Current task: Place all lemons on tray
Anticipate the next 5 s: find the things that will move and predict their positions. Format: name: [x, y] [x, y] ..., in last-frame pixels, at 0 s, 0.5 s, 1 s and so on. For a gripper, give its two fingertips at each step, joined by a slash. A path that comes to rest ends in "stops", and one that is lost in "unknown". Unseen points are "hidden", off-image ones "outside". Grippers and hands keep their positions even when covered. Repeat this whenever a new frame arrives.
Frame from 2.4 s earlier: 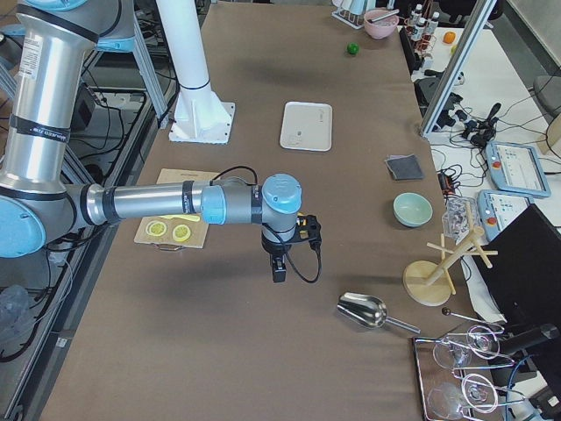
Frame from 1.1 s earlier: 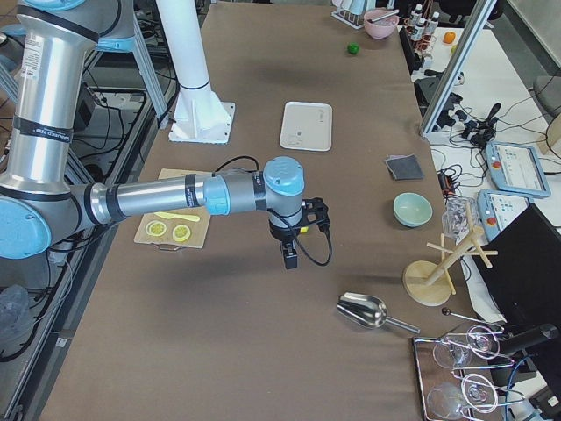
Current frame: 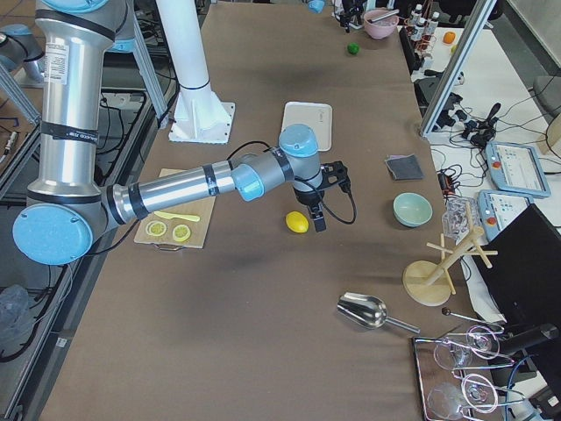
green lime: [352, 49] [352, 49] [353, 48] [355, 46] [358, 43] [360, 40] [348, 57] [336, 76] [327, 99] [320, 115] [318, 115]
robot's left gripper: [357, 24]/[346, 32] [356, 37]/[345, 46] [356, 38]/[346, 47] [356, 41]/[345, 51] [353, 45]/[347, 51] [359, 39]/[353, 44] [349, 55]/[344, 59] [330, 80]/[327, 83] [318, 99]/[315, 103] [319, 96]/[314, 102] [333, 69]/[327, 74]

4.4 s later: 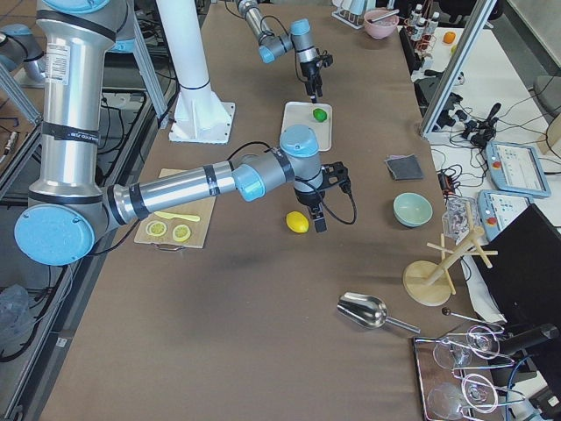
yellow lemon: [297, 222] [297, 222] [297, 222] [297, 222] [298, 223] [299, 223] [302, 208] [306, 184] [306, 168] [306, 151] [306, 135]
robot's left gripper: [319, 97]/[313, 104] [329, 80]/[323, 86] [336, 47]/[328, 53] stops
robot's right gripper: [312, 207]/[321, 230] [313, 203]/[317, 228] [311, 202]/[312, 224] [310, 205]/[303, 226] [306, 206]/[296, 225] [303, 213]/[294, 231] [302, 217]/[295, 230] [308, 181]/[302, 192] [305, 142]/[301, 152] [309, 127]/[306, 136] [311, 126]/[307, 138]

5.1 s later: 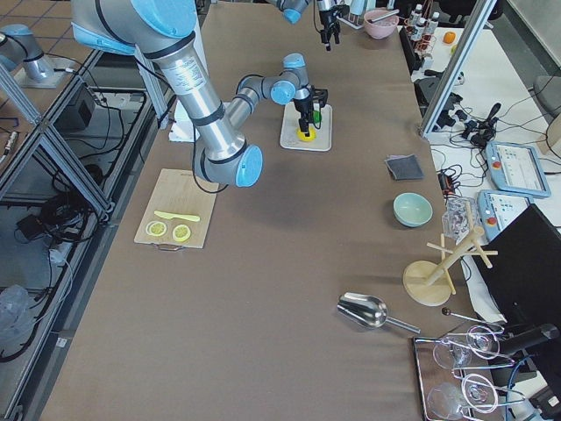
robot's left gripper: [335, 44]/[327, 51] [334, 44]/[326, 51] [334, 34]/[328, 41] [336, 13]/[331, 18] [327, 10]/[324, 16] outside/[321, 4] outside outside stops
robot's right gripper: [311, 125]/[308, 137] [319, 119]/[317, 132] [325, 154]/[330, 169] [320, 199]/[326, 223] [292, 257]/[298, 288] [272, 282]/[273, 314] [271, 282]/[272, 314] stops

